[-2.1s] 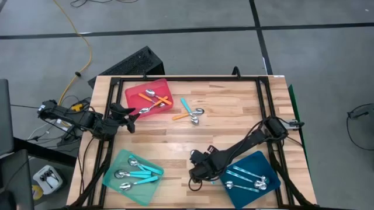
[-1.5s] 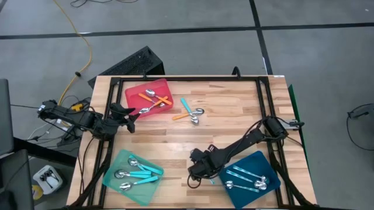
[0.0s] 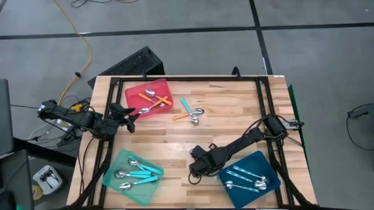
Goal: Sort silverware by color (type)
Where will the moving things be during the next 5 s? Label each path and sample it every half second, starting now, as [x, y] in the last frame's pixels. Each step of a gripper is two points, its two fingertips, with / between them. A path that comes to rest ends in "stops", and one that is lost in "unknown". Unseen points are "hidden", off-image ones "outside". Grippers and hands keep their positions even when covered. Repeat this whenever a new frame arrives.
spoon with blue patterned handle: [203, 165] [198, 164] [193, 162] [188, 159] [202, 159] [225, 166] [242, 174] [245, 177] [244, 180] stops
robot's right gripper: [199, 161]/[200, 159] [196, 160]/[196, 160] [189, 160]/[189, 159] [184, 158]/[184, 157] [196, 156]/[196, 155] [222, 165]/[222, 164] [240, 174]/[241, 172] [242, 175]/[242, 174] [241, 180]/[241, 179] stops

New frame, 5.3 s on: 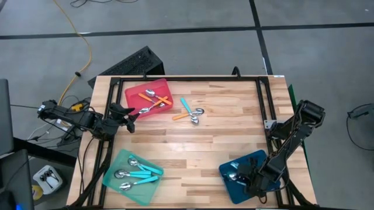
robot's right gripper: [240, 180]/[240, 179] [241, 179]/[242, 177] [240, 182]/[241, 177] [241, 181]/[242, 176] [243, 179]/[244, 173] [225, 170]/[226, 164] [199, 131]/[201, 126] [192, 118]/[195, 110] [188, 120]/[190, 114] [192, 125]/[192, 118] [194, 126]/[194, 119]

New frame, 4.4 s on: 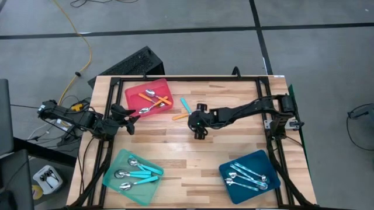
spoon with turquoise handle: [189, 111] [189, 111] [189, 111] [189, 110] [190, 109] [186, 112] [173, 126] [157, 144] [141, 163] [127, 170] [124, 169]
robot's right gripper: [191, 126]/[192, 118] [193, 126]/[193, 119] [197, 121]/[198, 115] [197, 120]/[198, 116] [198, 118]/[198, 118] [195, 122]/[195, 122] [182, 137]/[182, 137] [172, 156]/[172, 155] [160, 170]/[160, 169] [146, 178]/[146, 178] [143, 178]/[143, 177]

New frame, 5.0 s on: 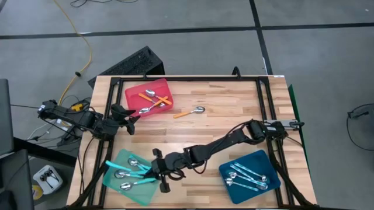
spoon with turquoise handle: [124, 169] [127, 168] [128, 169] [131, 169] [134, 170] [138, 169] stops
robot's right gripper: [143, 178]/[143, 177] [143, 177]/[143, 176] [144, 177]/[144, 177] [147, 179]/[147, 178] [147, 180]/[147, 179] [150, 177]/[150, 177] [150, 176]/[151, 176] [151, 176]/[151, 176] [149, 178]/[149, 177] [148, 179]/[148, 176] [143, 178]/[143, 175]

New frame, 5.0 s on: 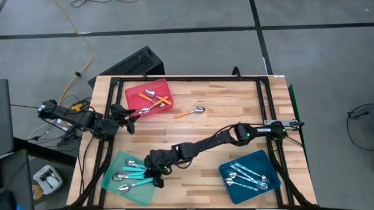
robot's right gripper: [143, 178]/[143, 175] [157, 146]/[156, 143] [186, 116]/[185, 113] [195, 107]/[195, 106] [189, 111]/[189, 108] [190, 114]/[191, 106] [193, 115]/[193, 108] [195, 115]/[195, 110] [195, 115]/[195, 114] [194, 118]/[194, 117] [193, 121]/[193, 120]

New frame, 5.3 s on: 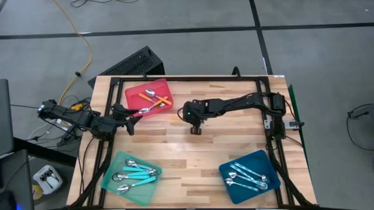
spoon with orange handle: [191, 120] [170, 108] [160, 96] [155, 87] [149, 84] [147, 88] [148, 89] [150, 90] [150, 90] [151, 90] [153, 92]
robot's right gripper: [189, 122]/[190, 121] [173, 115]/[173, 114] [160, 99]/[160, 98] [156, 88]/[156, 87] [148, 86]/[148, 85] [146, 91]/[147, 90] [150, 90]/[151, 89] [152, 93]/[152, 92] stops

